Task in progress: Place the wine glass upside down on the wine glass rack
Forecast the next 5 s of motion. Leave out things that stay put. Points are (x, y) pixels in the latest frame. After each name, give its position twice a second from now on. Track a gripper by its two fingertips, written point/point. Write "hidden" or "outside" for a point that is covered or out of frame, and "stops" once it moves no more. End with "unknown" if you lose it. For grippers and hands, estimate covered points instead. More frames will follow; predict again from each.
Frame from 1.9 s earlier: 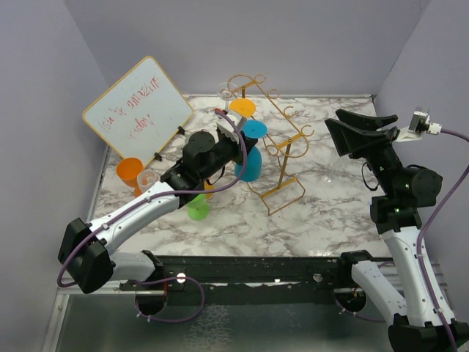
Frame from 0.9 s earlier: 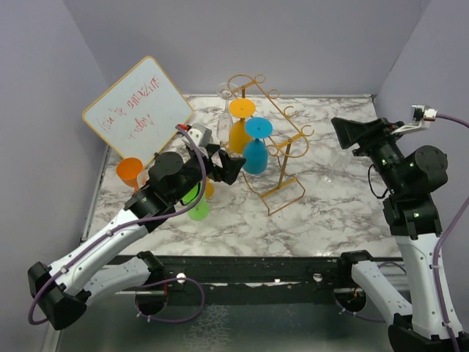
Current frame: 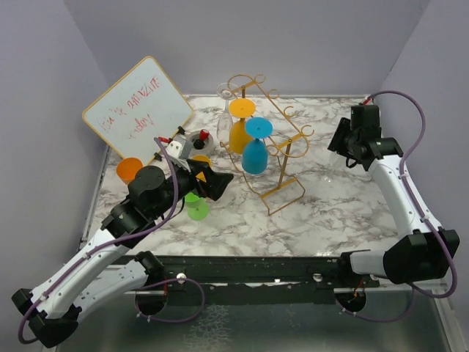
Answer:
clear wine glass: (334, 164) (334, 164) (337, 149) (340, 132) (344, 106) (346, 82) (341, 83) (336, 86) (334, 87) (332, 87) (315, 87)
robot's left gripper: (211, 164)/(233, 175) (212, 167)/(234, 178) (213, 167)/(235, 177) (219, 154)/(238, 166) (239, 126)/(254, 131) (269, 100)/(277, 90) (295, 84)/(300, 70) (316, 76)/(318, 69) (322, 74)/(323, 71) (328, 71)/(328, 71) (304, 63)/(304, 63)
robot's right gripper: (332, 145)/(344, 150) (331, 149)/(337, 150) (335, 147)/(335, 147) (342, 130)/(342, 130) (355, 105)/(355, 105) (366, 93)/(366, 93) (360, 96)/(360, 96) (356, 99)/(356, 99) (354, 99)/(354, 99) (353, 100)/(353, 99) (354, 107)/(357, 105)

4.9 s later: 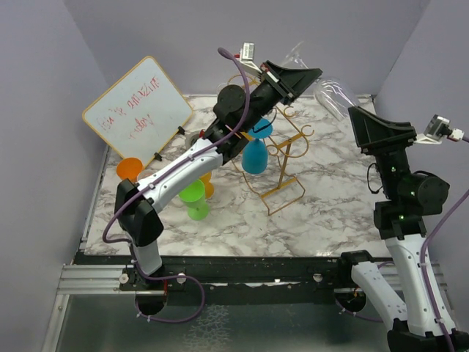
clear wine glass: (325, 88) (277, 91) (247, 135) (240, 159) (253, 173) (258, 171) (261, 168) (265, 166) (267, 163) stops
robot's left gripper: (318, 69)/(318, 69) (268, 71)/(268, 71) (247, 115)/(247, 115) (243, 153)/(243, 153) (263, 171)/(263, 171) (265, 164)/(265, 164) (270, 161)/(270, 161) (271, 160)/(271, 160) (274, 155)/(274, 155) (276, 157)/(276, 157) (273, 154)/(278, 162)
robot's right gripper: (353, 105)/(355, 104) (356, 108)/(360, 107) (355, 108)/(360, 109) (339, 131)/(348, 136) (334, 151)/(343, 159) (332, 152)/(342, 160) (331, 153)/(340, 161) (331, 153)/(340, 161) (327, 155)/(336, 163) stops

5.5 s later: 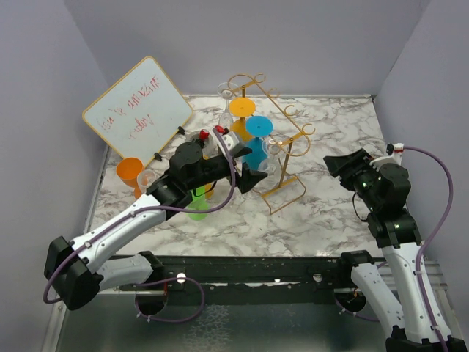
yellow wine glass: (202, 175) (202, 175) (202, 175) (202, 167) (191, 140) (176, 101) (200, 71) (273, 63) (313, 74) (330, 84) (330, 87)
robot's left gripper: (254, 152)/(268, 173) (215, 166)/(230, 172) (205, 169)/(215, 171) (210, 165)/(210, 165) (206, 133)/(206, 133) (173, 98)/(173, 98) (192, 70)/(192, 70) (254, 55)/(254, 55) (298, 71)/(298, 71) (316, 88)/(316, 88) (319, 96)/(319, 96)
robot's right gripper: (326, 157)/(336, 165) (326, 157)/(336, 166) (328, 160)/(337, 168) (329, 158)/(338, 167) (331, 154)/(341, 164) (332, 142)/(341, 152) (330, 130)/(340, 138) (329, 127)/(334, 128) (345, 105)/(337, 111) (360, 85)/(351, 93) (350, 85)/(343, 92)

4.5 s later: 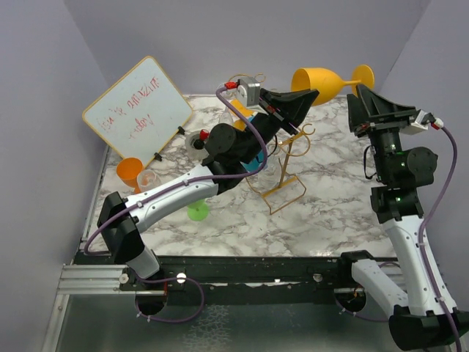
yellow wine glass: (330, 84) (330, 87) (332, 88) (333, 76) (330, 71) (317, 79) (295, 83) (274, 90) (268, 89) (261, 91) (263, 94)
robot's left gripper: (316, 89)/(316, 89) (319, 96)/(319, 96) (321, 104)/(321, 104) (297, 110)/(309, 120) (239, 103)/(266, 112) (202, 124)/(235, 130) (190, 131)/(223, 134) (189, 134)/(222, 137) (190, 138)/(222, 140) stops
robot's right gripper: (360, 84)/(351, 93) (350, 84)/(343, 92) (347, 84)/(345, 86) (348, 73)/(348, 73) (343, 54)/(344, 54) (317, 66)/(317, 66) (290, 74)/(291, 73) (269, 81)/(269, 81) (263, 80)/(263, 80) (257, 83)/(257, 82) (256, 90)/(259, 84)

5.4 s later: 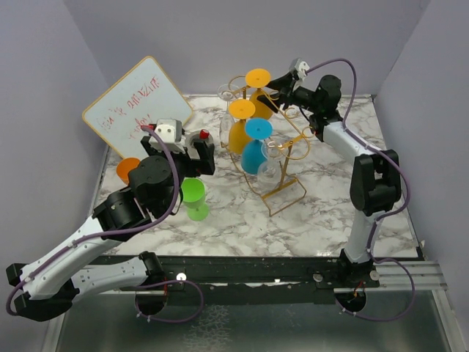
green wine glass: (193, 198) (193, 198) (193, 198) (193, 198) (193, 198) (194, 197) (196, 190) (193, 161) (189, 99) (271, 76) (301, 80)
robot's left gripper: (180, 142)/(213, 145) (177, 145)/(209, 148) (181, 147)/(213, 150) (182, 149)/(214, 152) (191, 172)/(214, 173) (202, 193)/(215, 194) (208, 193)/(208, 193) (204, 152)/(204, 152) (193, 95)/(193, 95) (273, 76)/(273, 76) (305, 83)/(305, 83)
robot's right gripper: (257, 98)/(263, 86) (261, 97)/(268, 85) (266, 91)/(276, 80) (275, 91)/(288, 82) (309, 85)/(324, 85) (331, 102)/(345, 106) (340, 115)/(352, 120) (336, 111)/(349, 116) (329, 113)/(344, 118) (329, 111)/(334, 111) (334, 102)/(329, 106)

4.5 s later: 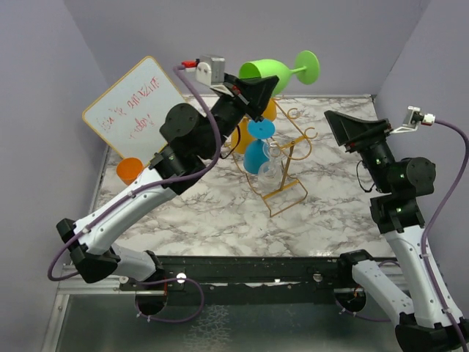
clear wine glass: (270, 168) (270, 168) (270, 168) (270, 168) (270, 168) (270, 168) (270, 168) (270, 168) (273, 166) (280, 161) (274, 165)
green wine glass: (277, 75) (303, 80) (321, 87) (325, 95) (325, 96) (324, 100) (322, 94) (319, 85) (316, 78) (314, 75) (311, 78)
blue wine glass: (257, 148) (257, 148) (257, 148) (257, 148) (257, 148) (257, 148) (257, 148) (257, 148) (259, 146) (265, 142) (260, 146)
robot's left gripper: (276, 76)/(276, 76) (306, 83)/(306, 83) (315, 92)/(315, 92) (318, 103)/(318, 103) (318, 112)/(318, 112) (315, 117)/(315, 117) (315, 120)/(316, 121) (280, 107)/(297, 118) (231, 88)/(254, 91) (205, 103)/(232, 106) (205, 112)/(232, 114)
robot's right gripper: (329, 110)/(334, 111) (333, 101)/(329, 105) (343, 91)/(335, 96) (342, 90)/(338, 92) (340, 89)/(337, 90) (338, 87)/(334, 90) (335, 87)/(333, 89) (331, 73)/(332, 73) (319, 63)/(322, 62) (312, 61)/(315, 59) (308, 65)/(311, 62)

